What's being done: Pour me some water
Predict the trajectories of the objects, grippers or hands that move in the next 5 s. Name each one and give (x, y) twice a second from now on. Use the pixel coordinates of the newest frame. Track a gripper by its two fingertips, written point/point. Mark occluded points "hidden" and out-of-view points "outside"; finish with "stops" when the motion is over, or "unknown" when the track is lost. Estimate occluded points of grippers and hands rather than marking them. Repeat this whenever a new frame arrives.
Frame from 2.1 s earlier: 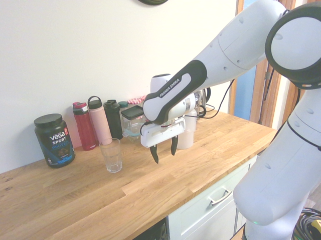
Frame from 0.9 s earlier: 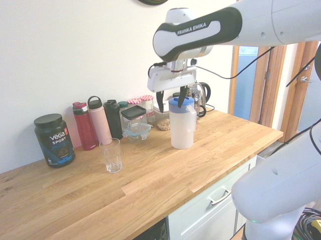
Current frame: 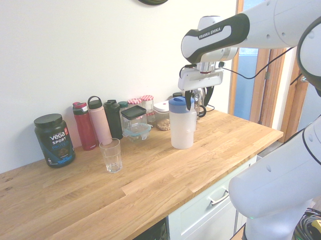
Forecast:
translucent pitcher with blue lid: (182, 123) (182, 123) (182, 123) (182, 123) (182, 123) (181, 124) (180, 118) (169, 113) (156, 113) (142, 120) (139, 127)
robot gripper with black fingers: (189, 110)/(205, 106) (187, 118)/(203, 114) (188, 120)/(201, 115) (190, 121)/(199, 115) (191, 121)/(198, 115) (191, 120)/(197, 114) (191, 113)/(198, 107) (183, 105)/(188, 101) (171, 103)/(175, 99) (155, 108)/(159, 104) (148, 113)/(152, 109)

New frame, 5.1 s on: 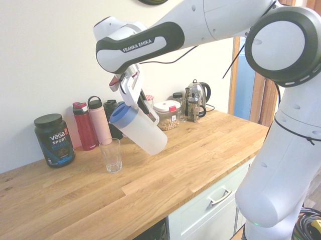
translucent pitcher with blue lid: (139, 128) (135, 132) (138, 131) (140, 132) (140, 133) (139, 127) (148, 116) (168, 111) (176, 115) (176, 117) (176, 120)
robot gripper with black fingers: (147, 113)/(151, 109) (140, 118)/(143, 113) (142, 118)/(146, 113) (143, 119)/(147, 114) (143, 119)/(146, 115) (145, 114)/(148, 109) (159, 105)/(163, 101) (180, 103)/(185, 99) (186, 110)/(193, 105) (186, 113)/(192, 108) (184, 116)/(191, 111)

